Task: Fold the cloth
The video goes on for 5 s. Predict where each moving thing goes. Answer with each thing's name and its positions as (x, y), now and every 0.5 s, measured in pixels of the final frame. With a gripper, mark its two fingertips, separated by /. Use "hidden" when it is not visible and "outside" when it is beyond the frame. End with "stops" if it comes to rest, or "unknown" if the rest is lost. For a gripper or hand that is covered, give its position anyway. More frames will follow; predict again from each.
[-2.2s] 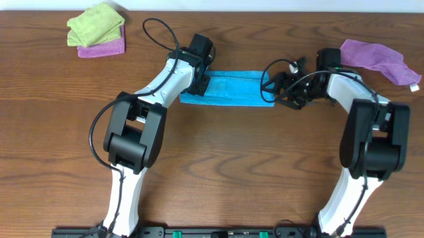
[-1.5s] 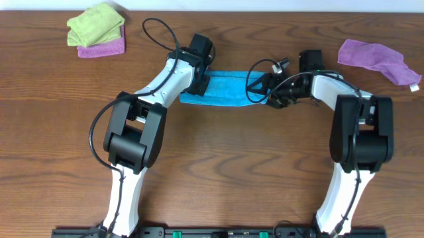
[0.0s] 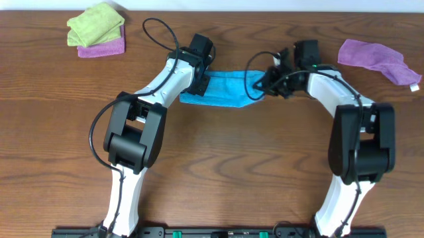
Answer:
blue cloth: (223, 89) (215, 87) (209, 86) (203, 85) (199, 85) stops
robot's left gripper: (193, 87)/(193, 87) (192, 86)/(192, 86) (166, 47)/(167, 47) (148, 42)/(149, 42) (145, 42)/(146, 42) (145, 42)/(146, 42) (142, 42)/(142, 42) (136, 67)/(137, 67) (146, 82)/(163, 81) (155, 82)/(178, 81) (168, 88)/(188, 83)
robot's right gripper: (253, 84)/(253, 84) (236, 79)/(236, 79) (232, 76)/(232, 76) (210, 81)/(210, 81) (198, 78)/(198, 78) (194, 86)/(195, 86) (177, 79)/(194, 83) (215, 78)/(240, 83) (276, 82)/(316, 73) (329, 116)/(379, 113) (339, 148)/(391, 146)

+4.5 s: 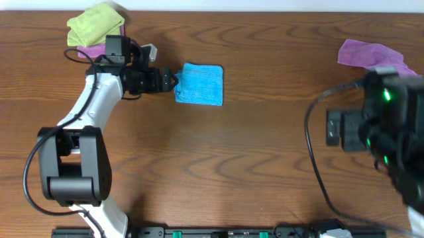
blue cloth: (199, 84) (199, 84) (199, 84) (209, 84) (213, 82) (212, 78) (166, 37) (115, 5) (103, 1) (99, 5) (97, 10)
robot's left gripper: (155, 82)/(178, 81) (168, 88)/(188, 83) (176, 89)/(193, 83) (183, 84)/(198, 78) (209, 91)/(210, 91) (201, 82)/(201, 82) (153, 19)/(154, 19) outside outside (89, 3)/(89, 3) (80, 9)/(83, 8)
robot's right gripper: (329, 116)/(379, 113) (339, 148)/(391, 146) (339, 149)/(391, 146) (339, 150)/(391, 147) (338, 152)/(390, 149) (336, 153)/(387, 149) (335, 152)/(387, 148) (331, 147)/(381, 143) (328, 151)/(377, 151) (325, 155)/(373, 157) (320, 155)/(367, 158)

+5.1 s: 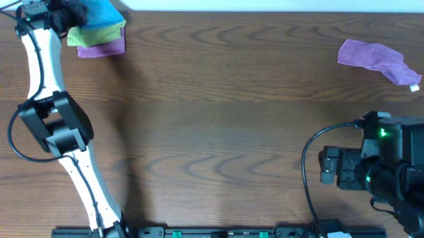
blue cloth: (97, 11) (93, 17) stops
robot's left gripper: (71, 10)/(86, 7) (51, 25)/(80, 17) (40, 13)/(73, 3) (92, 15)/(137, 19) (88, 93)/(141, 110) (51, 120)/(112, 142) (60, 91)/(118, 112) (84, 103)/(127, 109) (81, 131)/(114, 123) (88, 141)/(117, 131) (96, 137)/(125, 129)
robot's right gripper: (319, 155)/(365, 158) (314, 152)/(358, 154) (330, 137)/(378, 143) (347, 136)/(400, 145) stops

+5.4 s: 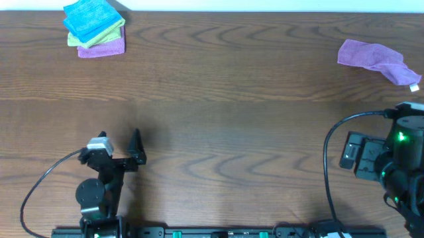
robot's left gripper: (105, 132)/(136, 130) (111, 135)/(144, 139) (108, 133)/(142, 136) stops
robot's right gripper: (348, 136)/(401, 145) (348, 136)/(401, 145) (348, 136)/(401, 145) (348, 136)/(401, 145) (348, 136)/(401, 145) (349, 136)/(402, 145) (328, 121)/(372, 127) (309, 137)/(347, 141) (308, 139)/(344, 143) stops

